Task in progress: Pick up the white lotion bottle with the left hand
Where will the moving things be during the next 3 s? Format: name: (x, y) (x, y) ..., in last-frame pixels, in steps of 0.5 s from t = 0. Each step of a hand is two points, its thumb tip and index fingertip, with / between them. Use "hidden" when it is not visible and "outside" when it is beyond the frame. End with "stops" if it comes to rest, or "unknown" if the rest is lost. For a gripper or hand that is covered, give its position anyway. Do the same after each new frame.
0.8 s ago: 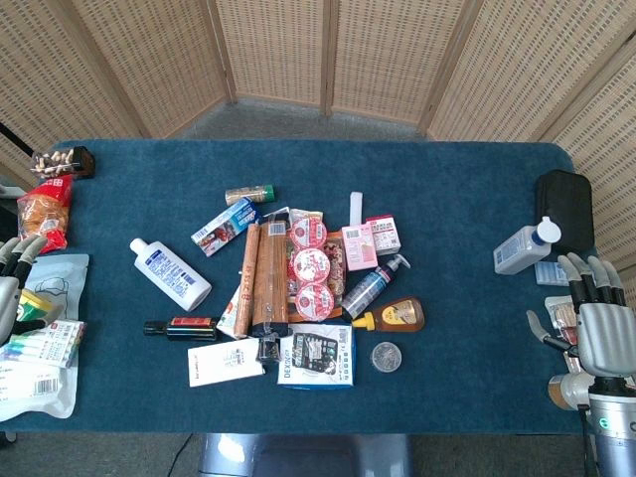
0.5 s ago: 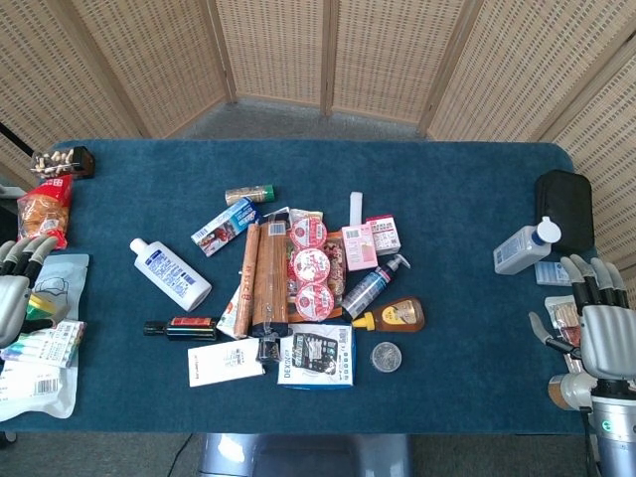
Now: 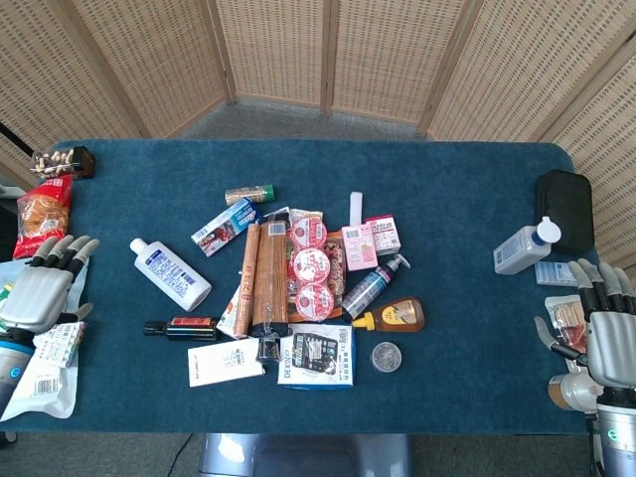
white lotion bottle: (172, 275) (172, 275) (174, 274) (176, 272) (174, 265) (151, 240) (115, 204)
left robot hand: (89, 307)/(97, 242) (147, 303)/(165, 246) (166, 300)/(185, 254) (183, 297)/(201, 258) (185, 287)/(198, 246) (172, 262)/(179, 220) (146, 228)/(149, 182)
right robot hand: (538, 319)/(572, 263) (561, 336)/(600, 272) (573, 340)/(614, 280) (581, 343)/(624, 286) (574, 337)/(618, 283) (565, 334)/(606, 280) (565, 336)/(608, 283)

